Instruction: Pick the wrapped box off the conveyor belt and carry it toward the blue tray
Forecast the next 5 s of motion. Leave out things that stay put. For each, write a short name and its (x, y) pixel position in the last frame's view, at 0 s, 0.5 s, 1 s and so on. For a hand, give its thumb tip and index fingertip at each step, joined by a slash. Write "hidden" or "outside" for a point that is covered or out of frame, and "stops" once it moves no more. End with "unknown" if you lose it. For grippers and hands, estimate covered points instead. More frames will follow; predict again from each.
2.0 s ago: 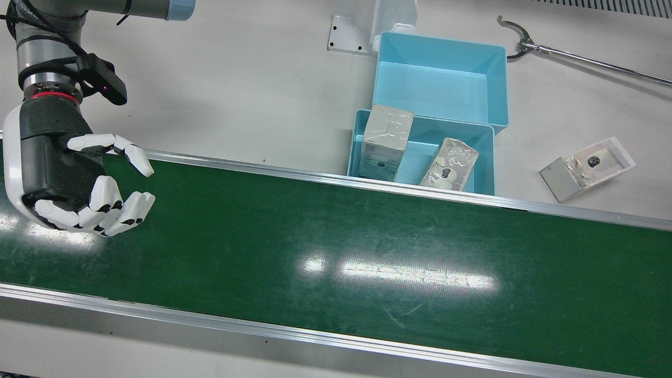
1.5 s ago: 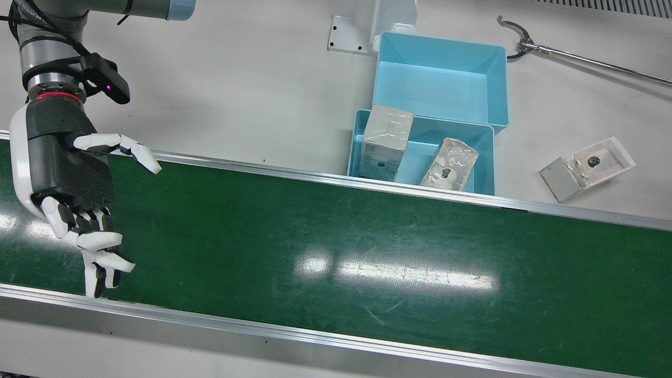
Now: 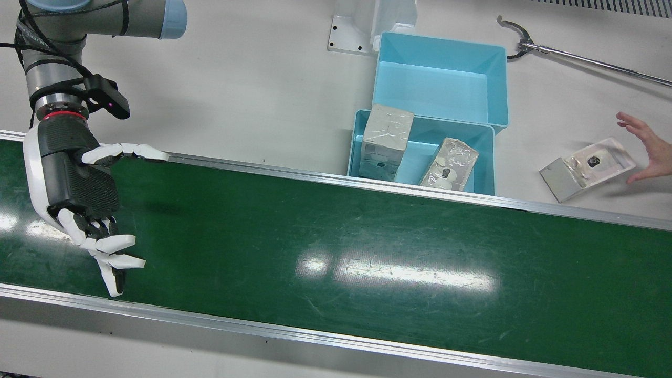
plastic-wrapped white box: (587, 169) (613, 176) (629, 180) hidden hidden hidden hidden (669, 309) (663, 306) (655, 302) (643, 297)
human hand: (628, 182)/(618, 123) (637, 190)/(620, 144) (643, 195)/(621, 158) outside outside outside outside outside outside outside outside

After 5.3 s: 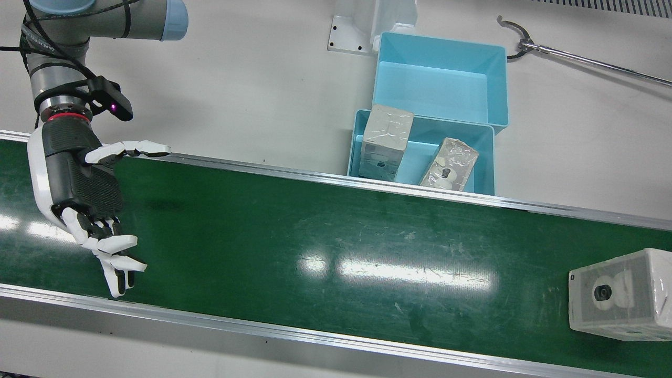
plastic-wrapped white box: (636, 295) (619, 292) (601, 289) (580, 286) (558, 283) (535, 279) (511, 276) (487, 273) (465, 269) (442, 266) (419, 262)
black and white robot hand: (169, 150)/(138, 239) (171, 150)/(140, 239) (173, 150)/(142, 238) (169, 156)/(135, 237) (164, 161)/(127, 235) (167, 164)/(130, 235) (170, 167)/(134, 235) (173, 166)/(136, 235) (167, 144)/(133, 236) (164, 143)/(130, 230) (161, 145)/(128, 223)

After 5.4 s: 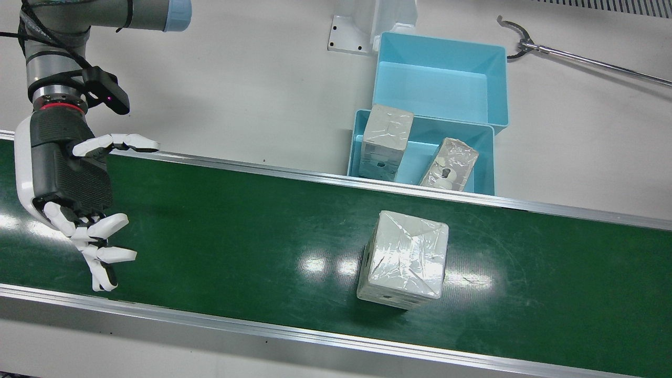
plastic-wrapped white box: (403, 259) (379, 256) (354, 253) (329, 250) (305, 246) (281, 243) (257, 240) (234, 236) (214, 234) (195, 231) (177, 227)
black and white robot hand: (159, 146)/(127, 218) (158, 154)/(127, 217) (156, 163)/(127, 216) (155, 171)/(127, 214) (168, 168)/(134, 226) (181, 164)/(141, 238) (186, 171)/(146, 245) (190, 179)/(151, 252) (188, 181)/(148, 254) (186, 183)/(145, 256) (184, 183)/(141, 255)

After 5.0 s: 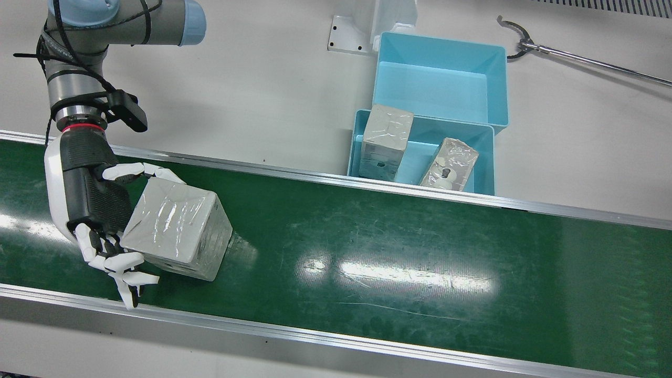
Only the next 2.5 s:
plastic-wrapped white box: (177, 229) (169, 210) (161, 191) (191, 167) (285, 131) (379, 96)
black and white robot hand: (185, 185)/(143, 257) (178, 166)/(126, 238) (171, 147)/(110, 219) (197, 122)/(141, 192) (276, 85)/(251, 150) (356, 48)/(361, 109)

